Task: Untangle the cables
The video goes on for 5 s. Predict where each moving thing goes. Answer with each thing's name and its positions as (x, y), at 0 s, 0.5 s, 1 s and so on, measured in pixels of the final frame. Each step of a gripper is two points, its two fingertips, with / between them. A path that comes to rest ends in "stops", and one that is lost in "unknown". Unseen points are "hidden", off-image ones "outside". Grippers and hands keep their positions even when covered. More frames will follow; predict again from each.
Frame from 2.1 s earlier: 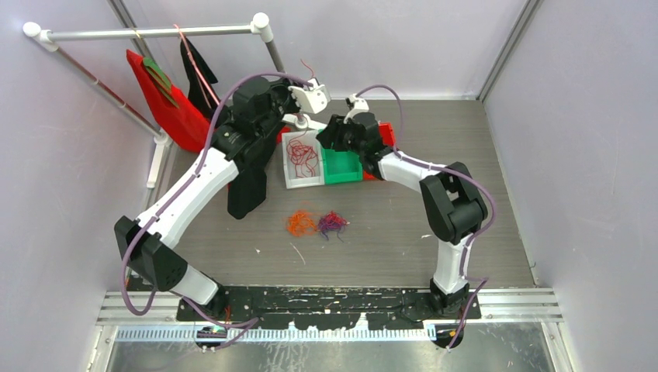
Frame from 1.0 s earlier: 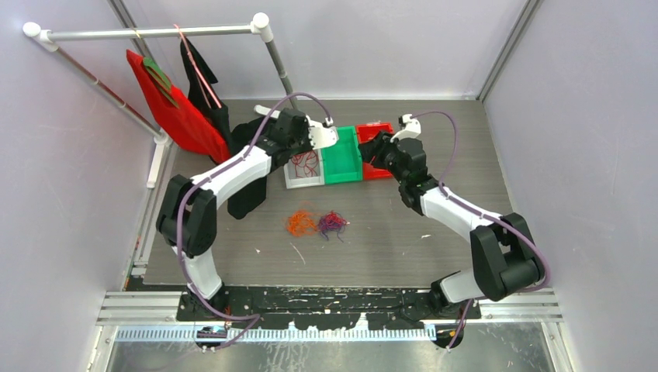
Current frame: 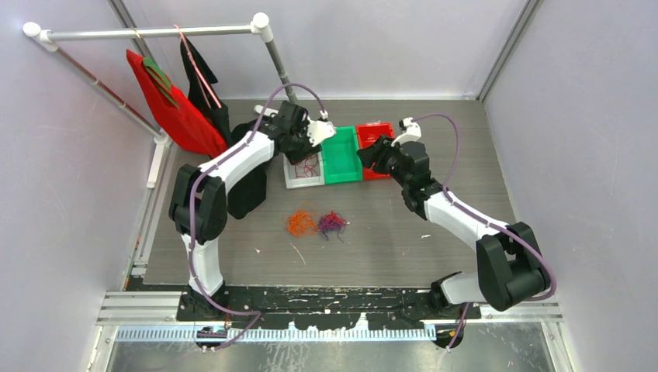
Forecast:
long orange cable: (301, 223) (301, 223) (301, 223) (301, 223) (301, 223) (301, 223) (299, 224) (300, 222) (296, 226) (296, 235) (294, 244)
short orange cable: (301, 223) (301, 223) (301, 223) (301, 223) (301, 223) (301, 223) (298, 222) (299, 220) (295, 223) (294, 231) (293, 239)
robot's left gripper: (296, 145)/(302, 158) (286, 145)/(297, 169) (291, 203)/(298, 219) (303, 202)/(307, 210) (303, 208)/(306, 215) (302, 208)/(303, 209) (299, 199)/(299, 199) (293, 193)/(293, 194) (291, 199)/(292, 199) (289, 206)/(289, 207) (286, 201)/(287, 201)
robot's right gripper: (359, 151)/(370, 153) (336, 184)/(347, 184) (334, 207)/(343, 207) (343, 208)/(351, 209) (343, 208)/(352, 208) (343, 206)/(351, 207) (336, 200)/(349, 199) (309, 203)/(322, 192) (298, 201)/(310, 191) (303, 188)/(306, 186) (308, 198)/(322, 187)

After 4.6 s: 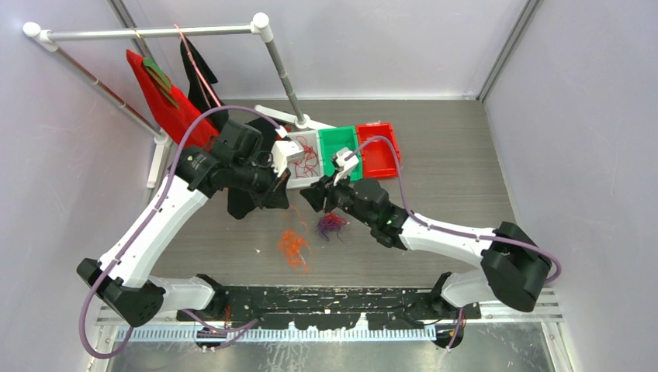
long orange cable: (294, 245) (294, 244) (293, 228) (294, 227) (296, 234) (297, 232) (296, 211) (298, 212) (298, 208) (301, 200) (292, 174)
short orange cable: (293, 238) (292, 239) (291, 226) (293, 224) (295, 231) (297, 228) (296, 209) (296, 208) (291, 192) (287, 172) (279, 153)
robot's left gripper: (288, 204)/(288, 205) (286, 201)/(287, 201) (287, 199)/(287, 200) (289, 197)/(289, 197) (284, 199)/(293, 214) (289, 200)/(289, 201) (294, 199)/(294, 200) (294, 184)/(295, 185) (291, 160)/(292, 161) (275, 129)/(275, 130) (256, 96)/(257, 97)
robot's right gripper: (301, 191)/(310, 185) (306, 201)/(320, 188) (293, 212)/(305, 196) (289, 198)/(294, 191) (292, 197)/(292, 197) (291, 200)/(292, 199) (287, 186)/(294, 181) (291, 193)/(299, 188) (294, 202)/(302, 198) (306, 202)/(317, 197) (323, 210)/(336, 201)

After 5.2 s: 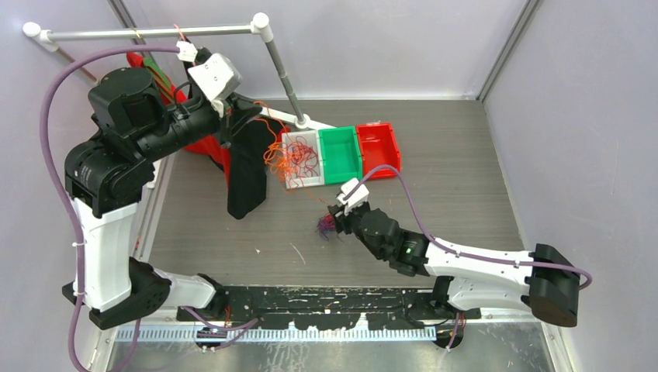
long orange cable: (286, 160) (277, 208) (281, 197) (281, 213) (287, 210) (287, 201) (286, 192) (282, 190) (279, 191) (276, 192) (287, 208)
short orange cable: (275, 146) (273, 191) (279, 188) (279, 199) (284, 199) (283, 173) (281, 145) (277, 137) (274, 132) (271, 128) (275, 138)
robot's left gripper: (261, 104)/(262, 105) (274, 145)/(274, 146) (275, 154)/(275, 155) (277, 159)/(277, 160) (283, 166)/(284, 167) (290, 142)/(291, 142) (278, 105)/(279, 106) (259, 69)/(261, 70) (243, 53)/(245, 54) (257, 69)/(258, 70) (260, 78)/(262, 79)
robot's right gripper: (329, 206)/(342, 196) (325, 186)/(346, 172) (300, 204)/(314, 184) (268, 193)/(280, 176) (268, 178)/(281, 166) (268, 204)/(279, 194) (277, 235)/(287, 226) (281, 248)/(289, 242) (283, 251)/(299, 238) (284, 224)/(302, 203) (291, 200)/(309, 183)

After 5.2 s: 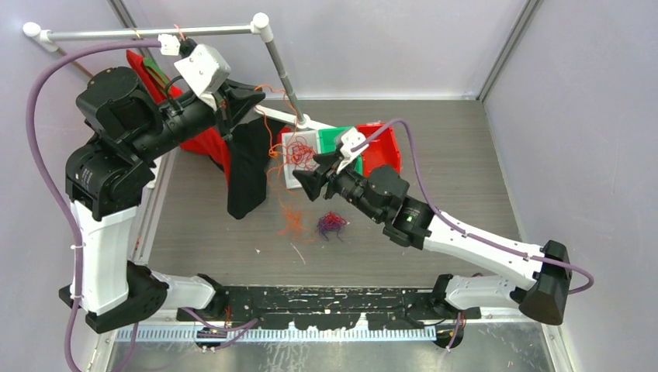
long orange cable: (293, 217) (294, 224) (295, 232) (290, 242) (291, 246) (292, 246) (293, 246) (291, 244) (286, 240) (296, 233) (311, 224)
short orange cable: (278, 144) (282, 165) (285, 185) (278, 200) (278, 204) (278, 200) (273, 192) (270, 189) stops
robot's left gripper: (264, 90)/(265, 91) (267, 119)/(268, 121) (273, 148)/(274, 149) (276, 160)/(276, 161) (270, 161)/(271, 162) (274, 167)/(275, 167) (271, 163)/(272, 164) (264, 158)/(265, 158) (261, 153)/(262, 154) (256, 154)/(256, 155) (242, 162)/(243, 163)
robot's right gripper: (293, 172)/(311, 157) (288, 172)/(304, 157) (302, 165)/(321, 150) (311, 170)/(329, 157) (311, 198)/(326, 186) (284, 193)/(296, 178) (265, 201)/(277, 186) (281, 211)/(296, 198) (274, 252)/(286, 237) (284, 235)/(284, 235) (332, 202)/(332, 201)

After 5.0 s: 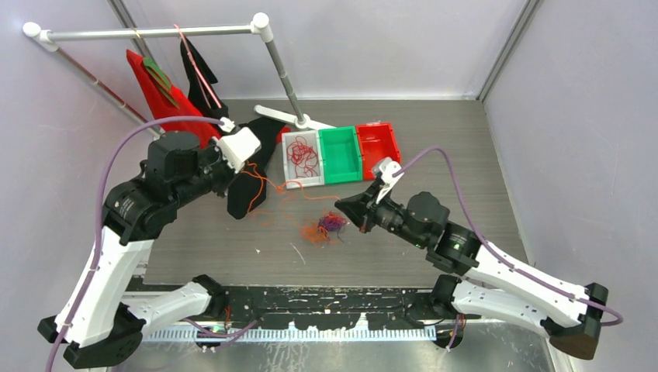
long orange cable: (313, 223) (326, 213) (339, 204) (361, 200) (383, 197) (402, 193) (407, 189) (409, 189) (409, 189) (407, 191) (404, 191)
short orange cable: (267, 189) (264, 205) (260, 222) (281, 192) (302, 162) (323, 137) (338, 141) (338, 147) (339, 157) stops
robot's left gripper: (241, 163)/(242, 164) (239, 182)/(240, 183) (232, 196)/(232, 197) (234, 197)/(235, 198) (273, 161)/(274, 162) (317, 107)/(318, 108) (337, 106)/(338, 107) (337, 118)/(337, 119) (341, 137)/(342, 137) (338, 146)/(340, 149) (331, 144)/(344, 168)
robot's right gripper: (336, 202)/(336, 202) (359, 186)/(360, 186) (390, 160)/(390, 159) (418, 145)/(418, 145) (434, 140)/(435, 140) (443, 136)/(444, 136) (455, 138)/(455, 138) (460, 137)/(460, 137) (458, 138)/(458, 138) (455, 139)/(455, 139) (450, 133)/(450, 133)

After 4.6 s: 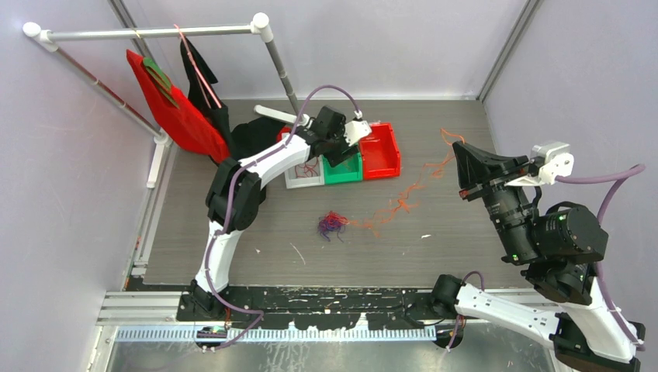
long orange cable: (406, 192) (403, 190) (386, 188) (362, 188) (348, 178) (340, 161) (336, 152) (325, 152) (312, 163) (308, 179) (305, 191)
robot's left gripper: (333, 143)/(342, 160) (334, 134)/(346, 159) (355, 145)/(364, 172) (358, 165)/(366, 181) (353, 146)/(353, 147) (347, 128)/(347, 129) (331, 97)/(331, 99) (323, 95)/(324, 96) (320, 109)/(320, 111) (310, 120)/(310, 121) (311, 123)/(312, 125)
robot's right gripper: (452, 139)/(452, 139) (449, 130)/(449, 130) (416, 122)/(416, 122) (365, 122)/(365, 122) (366, 121)/(366, 121) (370, 124)/(372, 123) (367, 129)/(378, 121) (348, 147)/(381, 120) (301, 163)/(326, 135) (320, 181)/(339, 146) (317, 164)/(332, 122)

